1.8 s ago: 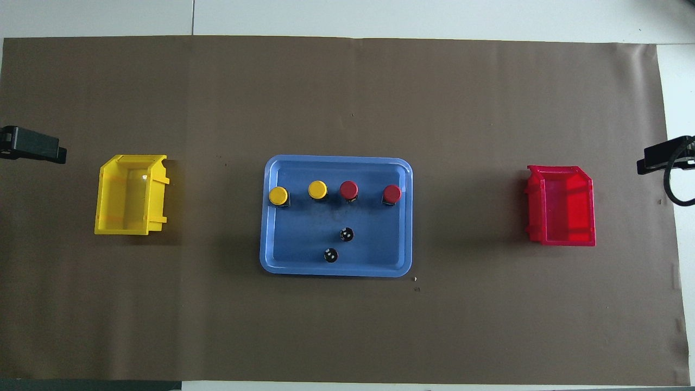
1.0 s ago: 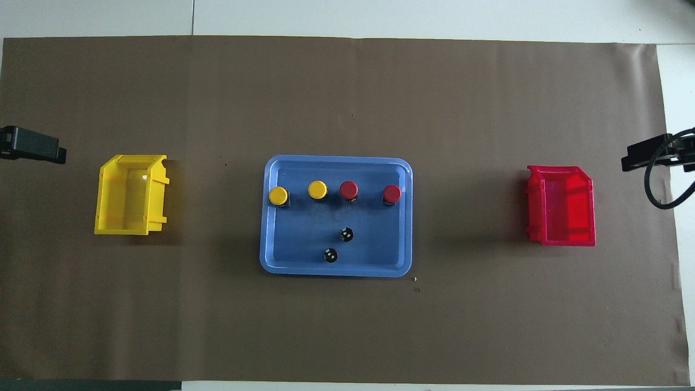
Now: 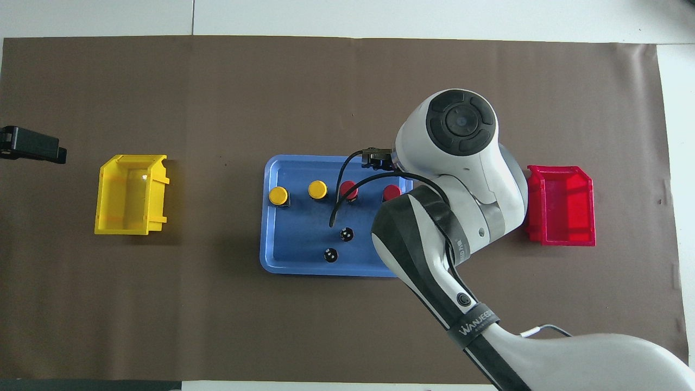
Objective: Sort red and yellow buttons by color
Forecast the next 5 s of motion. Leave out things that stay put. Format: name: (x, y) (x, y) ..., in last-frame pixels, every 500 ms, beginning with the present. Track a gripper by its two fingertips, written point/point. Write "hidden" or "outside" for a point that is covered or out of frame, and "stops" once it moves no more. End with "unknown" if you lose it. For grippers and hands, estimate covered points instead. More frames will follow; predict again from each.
red button: (391, 194) (391, 194) (391, 194) hidden hidden hidden hidden hidden (563, 217) stops
yellow button: (279, 197) (279, 197) (279, 197) (279, 197) (279, 197) (279, 197) (279, 197) (275, 196) (206, 198) (136, 200) (120, 201)
robot's left gripper: (57, 155)/outside (57, 155)/outside (59, 155)/outside (87, 158)/(25, 155) (242, 164)/(198, 168) (292, 183)/(257, 187) (291, 193)/(258, 196) (284, 193)/(267, 195) (220, 189)/(199, 190) (113, 193)/(92, 193) (117, 198)/(98, 198)
robot's right gripper: (422, 167)/(378, 164) (415, 186)/(376, 184) (406, 188)/(380, 187) (398, 192)/(380, 192) (519, 156)/(499, 159) (585, 188)/(567, 192) (574, 203)/(557, 208) (574, 210)/(558, 214) (592, 203)/(558, 212) (500, 160)/(452, 163) (377, 165)/(335, 163)

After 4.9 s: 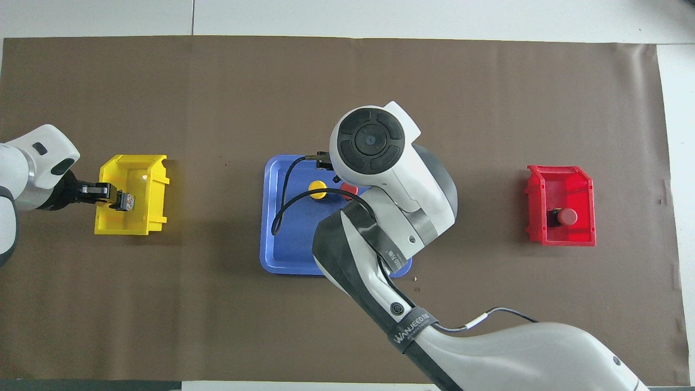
red button: (349, 191) hidden hidden hidden (477, 155) (531, 166) (574, 182) (565, 188) stops
yellow button: (318, 190) (318, 190) (318, 190) (318, 190) (318, 190) (318, 190) hidden hidden hidden (273, 171) (199, 165)
robot's left gripper: (111, 197)/(92, 197) (130, 206)/(112, 206) (125, 195)/(97, 195) (54, 168)/outside (31, 161)/outside (237, 164)/(188, 164) (332, 188)/(290, 188) (340, 189)/(304, 191) (328, 187)/(307, 187) (307, 173)/(288, 175) (157, 143)/(135, 143)
robot's right gripper: (380, 166)/(336, 163) (376, 167)/(338, 164) (373, 177)/(337, 176) (368, 186)/(335, 185) (393, 166)/(374, 166) (598, 155)/(578, 159) (591, 176)/(574, 181) (581, 181)/(564, 187) (567, 181)/(551, 187) (575, 180)/(552, 189) (634, 153)/(586, 168)

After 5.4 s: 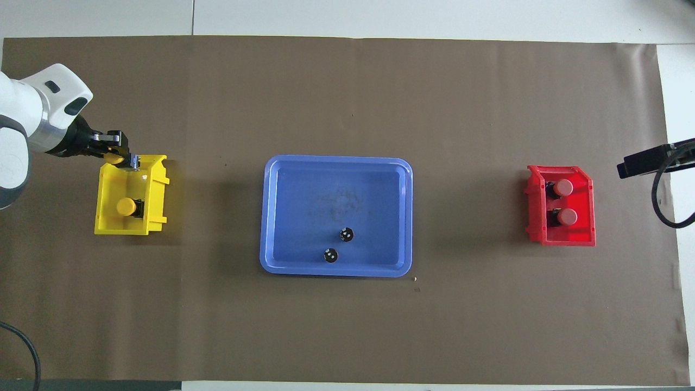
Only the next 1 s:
yellow button: (122, 160) (125, 173) (131, 179)
robot's left gripper: (121, 150)/(101, 151) (123, 166)/(104, 166) (134, 173)/(115, 173)
robot's right gripper: (676, 161)/(620, 170) outside/(650, 173) outside/(649, 172)

